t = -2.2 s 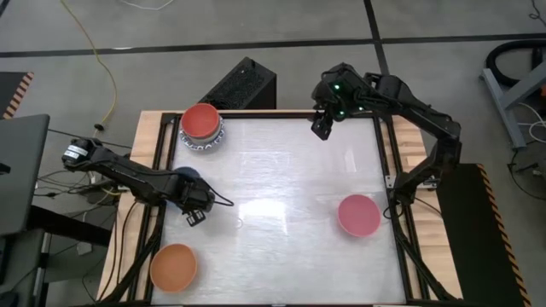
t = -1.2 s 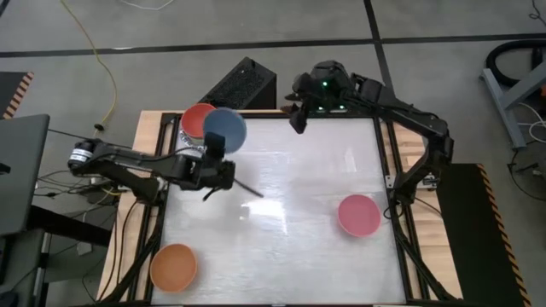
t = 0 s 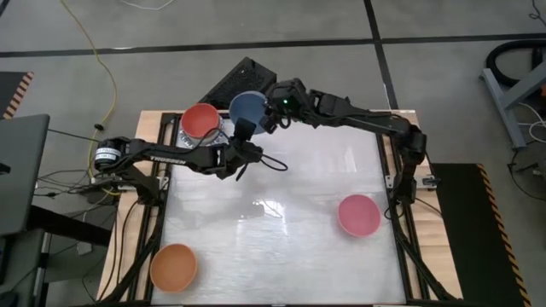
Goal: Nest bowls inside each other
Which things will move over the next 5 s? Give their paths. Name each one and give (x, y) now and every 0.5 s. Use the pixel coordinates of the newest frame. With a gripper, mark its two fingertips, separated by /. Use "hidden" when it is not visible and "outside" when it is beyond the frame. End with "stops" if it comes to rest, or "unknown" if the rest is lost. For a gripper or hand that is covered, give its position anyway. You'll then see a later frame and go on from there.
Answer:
blue bowl: (251, 113) (258, 115) (250, 115) (237, 114) (220, 113) (203, 111) (201, 120) stops
robot's left gripper: (248, 125)/(248, 125) (254, 128)/(254, 128) (253, 131)/(253, 131) (249, 135)/(249, 135) (234, 126)/(234, 126) (210, 125)/(210, 125) (213, 133)/(213, 133) (212, 131)/(213, 134) (205, 124)/(211, 131) (197, 163)/(197, 164) (183, 211)/(183, 212)
robot's right gripper: (263, 106)/(271, 96) (271, 105)/(272, 105) (269, 109)/(271, 107) (264, 120)/(269, 111) (286, 95)/(293, 85) (294, 101)/(300, 91) (293, 105)/(299, 95) (292, 111)/(297, 101) (293, 113)/(299, 102) (298, 118)/(303, 107) (298, 118)/(303, 107)

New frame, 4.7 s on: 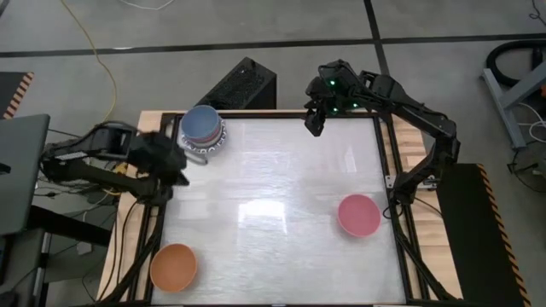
orange bowl: (173, 268) (173, 268) (173, 268) (173, 268) (178, 253) (192, 214) (205, 176) (211, 144) (206, 123) (207, 119) (203, 119)
robot's left gripper: (189, 183)/(189, 183) (189, 226)/(188, 230) (182, 239)/(178, 251) (184, 240)/(181, 250) (178, 245)/(178, 246) (194, 230)/(194, 230) (203, 178)/(203, 178) (199, 148)/(199, 148) (192, 128)/(192, 128) (193, 123)/(193, 123) (190, 117)/(190, 117)
robot's right gripper: (298, 117)/(303, 107) (298, 118)/(303, 107) (298, 118)/(303, 107) (298, 118)/(304, 108) (298, 118)/(304, 108) (299, 115)/(305, 106) (298, 114)/(304, 104) (297, 113)/(303, 103) (265, 110)/(271, 101) (233, 111)/(240, 101) (231, 100)/(240, 91)

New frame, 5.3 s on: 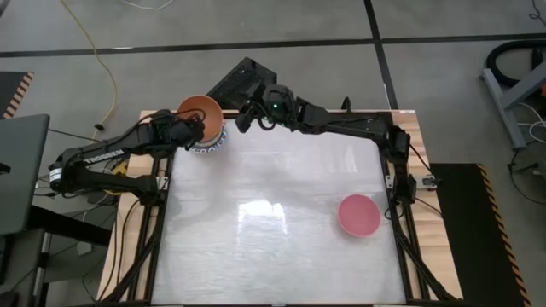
robot's left gripper: (183, 123)/(183, 123) (189, 119)/(189, 119) (189, 117)/(189, 117) (190, 120)/(194, 120) (176, 117)/(187, 117) (168, 119)/(181, 121) (183, 114)/(195, 117) (176, 105)/(187, 107) (172, 103)/(183, 105) (171, 110)/(182, 113) (185, 115)/(197, 119)
robot's right gripper: (232, 102)/(240, 93) (223, 108)/(231, 99) (226, 111)/(229, 107) (226, 111)/(227, 111) (218, 106)/(218, 106) (220, 108)/(220, 108) (221, 107)/(221, 107) (218, 98)/(218, 98) (217, 111)/(217, 111) (219, 110)/(219, 110) (216, 108)/(219, 106)

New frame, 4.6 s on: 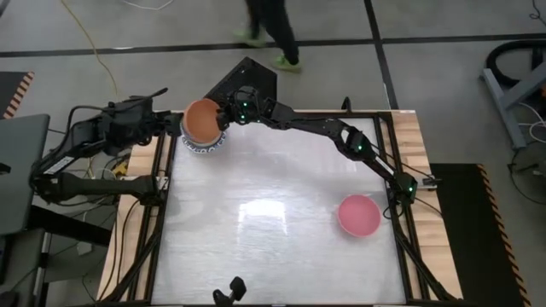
robot's left gripper: (172, 111)/(184, 113) (186, 117)/(199, 121) (191, 130)/(203, 136) (193, 133)/(203, 136) (209, 142)/(212, 143) (206, 120)/(206, 120) (211, 132)/(211, 132) (209, 121)/(209, 121) (212, 118)/(212, 118) (215, 112)/(215, 112) (209, 114)/(209, 114)
robot's right gripper: (218, 110)/(219, 109) (216, 108)/(219, 105) (216, 106)/(219, 104) (228, 92)/(231, 89) (243, 84)/(247, 80) (249, 80)/(252, 76) (254, 81)/(257, 77) (260, 73)/(264, 69) (261, 74)/(265, 70) (264, 74)/(267, 70) (266, 73)/(269, 69)

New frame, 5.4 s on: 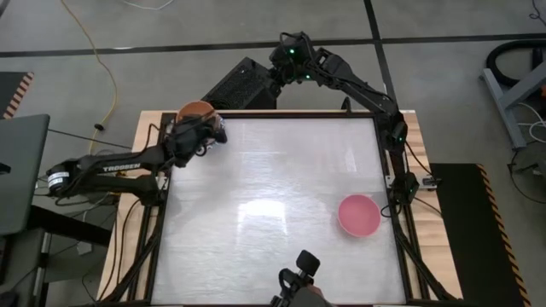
pink bowl: (358, 215) (358, 215) (358, 215) (358, 215) (358, 215) (337, 201) (290, 166) (239, 131) (210, 119) (196, 111) (195, 115)
robot's left gripper: (215, 117)/(215, 117) (206, 104)/(206, 104) (196, 111)/(199, 113) (202, 114)/(209, 118) (210, 120)/(216, 124) (210, 120)/(215, 123) (196, 115)/(202, 119) (191, 115)/(197, 118) stops
robot's right gripper: (266, 74)/(269, 70) (302, 122)/(304, 119) (340, 162)/(343, 159) (361, 193)/(372, 188) (360, 200)/(371, 195) (352, 201)/(353, 201) (309, 162)/(310, 162) (246, 115)/(246, 115) (218, 105)/(218, 105) (211, 114)/(211, 114) (212, 113)/(213, 113)

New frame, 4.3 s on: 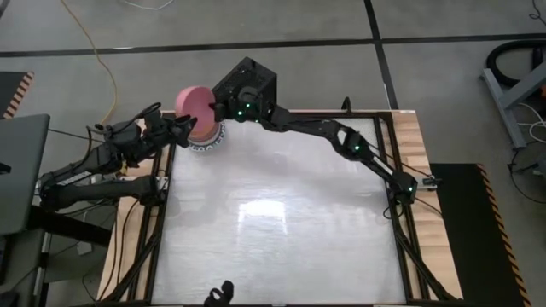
pink bowl: (196, 109) (196, 113) stops
robot's left gripper: (191, 115)/(197, 118) (191, 116)/(197, 118) (191, 121)/(198, 123) (185, 123)/(193, 126) (186, 123)/(189, 123) (194, 130)/(194, 130) (195, 115)/(195, 115) (175, 100)/(175, 100) (192, 119)/(192, 119) (203, 138)/(203, 138) (185, 139)/(185, 139)
robot's right gripper: (211, 103)/(211, 103) (213, 113)/(213, 113) (210, 111)/(213, 110) (210, 109)/(214, 107) (215, 86)/(219, 82) (226, 76)/(229, 72) (262, 97)/(261, 90) (349, 130)/(347, 121) (366, 129)/(363, 120) (348, 155)/(345, 147) (369, 154)/(367, 146)

